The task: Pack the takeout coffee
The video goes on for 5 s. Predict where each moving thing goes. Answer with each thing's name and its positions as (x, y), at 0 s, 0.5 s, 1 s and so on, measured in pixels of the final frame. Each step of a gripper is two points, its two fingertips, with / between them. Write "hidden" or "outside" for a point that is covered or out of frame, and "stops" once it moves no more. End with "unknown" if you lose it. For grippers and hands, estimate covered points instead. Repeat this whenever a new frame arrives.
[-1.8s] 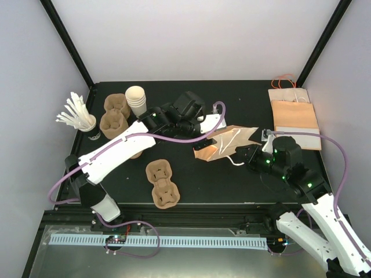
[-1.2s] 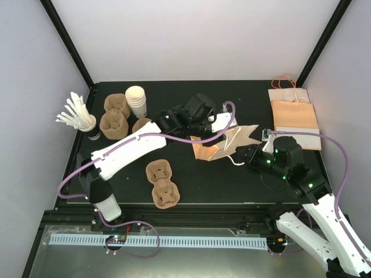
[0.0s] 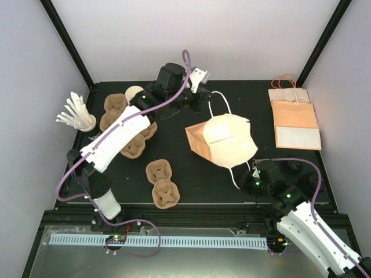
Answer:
brown paper bag with white handles: (222, 141) (196, 144) (183, 145) (197, 136) (204, 121) (195, 107) (181, 97) (174, 95) (179, 101) (177, 98) (181, 103)
robot's left gripper: (213, 96)/(213, 96) (194, 102)/(194, 103) (197, 124)/(197, 124) (198, 101)/(198, 101) (200, 81)/(200, 82) (186, 57)/(186, 58) (167, 49)/(168, 50) (161, 46)/(161, 46) stops
robot's right gripper: (233, 179)/(235, 180) (214, 171)/(216, 172) (218, 168)/(227, 170) (223, 164)/(236, 164) (221, 162)/(233, 159) (203, 168)/(212, 159) (175, 191)/(179, 169) (164, 192)/(159, 172) (166, 191)/(159, 176) (168, 189)/(161, 175) (167, 184)/(162, 173)

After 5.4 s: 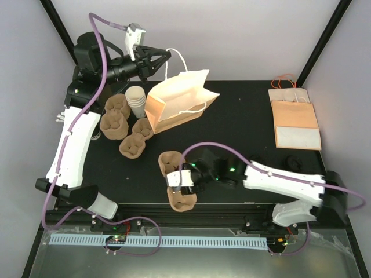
brown paper bag with white handles: (180, 101) (192, 124) (204, 147) (202, 148) (201, 148) (201, 148) (212, 139) (217, 136) (219, 133) (220, 129) (222, 127)
brown pulp cup carrier: (177, 181) (190, 170) (203, 159) (210, 150) (214, 145) (215, 143) (223, 137) (223, 134) (222, 134) (221, 134) (219, 131)
robot's left gripper: (169, 53)/(170, 54) (197, 81)/(197, 82) (209, 110)/(209, 111) (205, 113)/(205, 113) (205, 114)/(205, 115) (204, 114)/(204, 114) (205, 106)/(205, 106) (207, 109)/(207, 110) (208, 111)/(208, 112) (206, 111)/(206, 112) (207, 117)/(209, 118)
robot's right gripper: (176, 188)/(173, 175) (199, 183)/(201, 166) (202, 164)/(206, 150) (204, 150)/(209, 143) (209, 149)/(212, 144) (213, 144)/(216, 141) (218, 139)/(225, 137) (223, 136)/(231, 133) (224, 134)/(233, 132) (223, 138)/(232, 135) (220, 130)/(229, 127)

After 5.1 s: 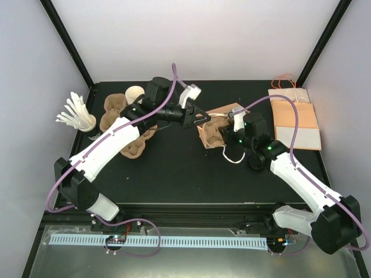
brown paper bag with white handles: (222, 126) (217, 125) (217, 124) (219, 123) (224, 121) (225, 120) (226, 119) (227, 119) (228, 118) (228, 116) (227, 114)
brown pulp cup carrier: (219, 130) (215, 128) (214, 127) (215, 127) (218, 125) (219, 123) (219, 122) (220, 122) (221, 121) (224, 118) (226, 118)
robot's left gripper: (207, 116)/(210, 119) (183, 121)/(198, 126) (187, 119)/(198, 120) (191, 120)/(197, 120) (192, 117)/(198, 118) (194, 124)/(201, 124) (193, 126)/(200, 129) (201, 123)/(207, 127) (208, 124)/(208, 124) stops
robot's right gripper: (219, 129)/(228, 126) (217, 126)/(225, 124) (216, 126)/(224, 124) (217, 126)/(225, 124) (223, 124)/(231, 122) (222, 123)/(231, 121) (222, 122)/(230, 120) (223, 122)/(231, 121) (225, 120)/(233, 119) (231, 117)/(239, 117) (233, 116)/(241, 116)

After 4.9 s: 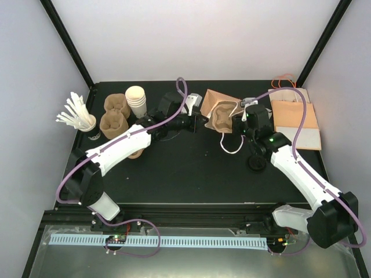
brown paper bag with white handles: (227, 114) (224, 116) (219, 123) (212, 132) (217, 146) (219, 157) (208, 158) (207, 160) (207, 160) (207, 157) (206, 155)
brown pulp cup carrier: (225, 118) (227, 119) (229, 122) (229, 132) (234, 143) (230, 155) (212, 150) (209, 150) (209, 150) (206, 149) (205, 151)
robot's left gripper: (207, 120)/(207, 120) (209, 129)/(209, 129) (212, 134)/(213, 135) (217, 148)/(217, 148) (221, 157)/(221, 157) (211, 162)/(217, 165) (194, 134)/(203, 148) (192, 124)/(198, 141) (202, 122)/(205, 131) (199, 120)/(199, 121) (194, 109)/(197, 110)
robot's right gripper: (233, 117)/(242, 117) (232, 115)/(241, 115) (227, 121)/(236, 121) (219, 128)/(228, 125) (229, 137)/(237, 135) (228, 155)/(236, 152) (212, 149)/(219, 144) (210, 149)/(217, 144) (209, 148)/(216, 143) (210, 145)/(218, 141) (208, 148)/(215, 143)

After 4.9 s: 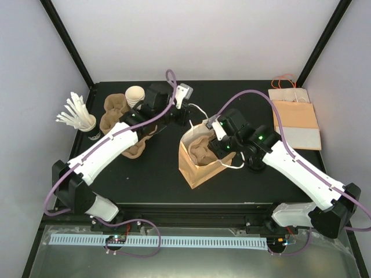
brown pulp cup carrier: (205, 150) (204, 155) (207, 158) (209, 160) (207, 160) (208, 163) (205, 162) (204, 161) stops
robot's left gripper: (194, 109)/(197, 111) (195, 106)/(197, 106) (198, 107)/(198, 107) (194, 105)/(194, 105) (196, 106)/(197, 106) (195, 106)/(196, 106) (193, 101)/(200, 104) (165, 103)/(180, 121) (214, 161)/(219, 188) (218, 159)/(225, 179) (226, 166)/(227, 167)
robot's right gripper: (209, 147)/(216, 142) (207, 153)/(213, 148) (206, 157)/(212, 152) (209, 162)/(215, 158) (206, 162)/(212, 157) (205, 165)/(211, 160) (203, 162)/(208, 158) stops

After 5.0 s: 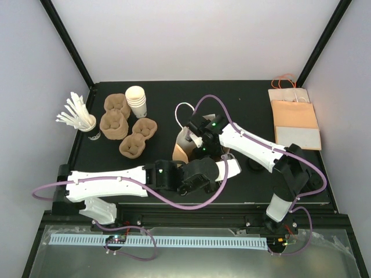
brown paper bag with white handles: (200, 152) (204, 159) (208, 163) (207, 164) (206, 164) (204, 165) (201, 165) (200, 165) (200, 164) (199, 163) (196, 163)
brown pulp cup carrier: (203, 159) hidden hidden hidden (206, 171) (207, 173) (206, 174) (203, 175) stops
robot's left gripper: (227, 166)/(227, 167) (227, 160)/(227, 161) (220, 142)/(232, 162) (178, 113)/(196, 127) (182, 125)/(189, 133) (189, 116)/(190, 117) (191, 117)/(191, 117) (186, 116)/(187, 116) (186, 115)/(186, 116) (187, 114)/(188, 114) (189, 114)/(189, 114)
robot's right gripper: (201, 161)/(206, 157) (201, 166)/(206, 161) (207, 173)/(213, 169) (207, 173)/(213, 169) (207, 173)/(213, 169) (204, 175)/(209, 171) (201, 178)/(206, 174) (199, 182)/(205, 178) (198, 182)/(204, 178) (198, 181)/(207, 173) (190, 167)/(208, 154)

